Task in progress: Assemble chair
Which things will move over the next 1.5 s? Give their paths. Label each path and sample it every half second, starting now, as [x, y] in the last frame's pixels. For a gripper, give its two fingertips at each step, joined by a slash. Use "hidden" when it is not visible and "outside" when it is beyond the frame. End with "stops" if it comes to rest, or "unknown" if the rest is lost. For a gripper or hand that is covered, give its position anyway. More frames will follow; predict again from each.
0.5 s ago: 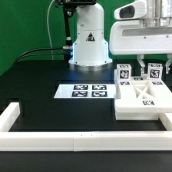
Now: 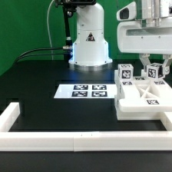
gripper: [151, 73]/[162, 74] [153, 72]/[159, 74] [155, 73]/[158, 75] [149, 71]/[161, 75]

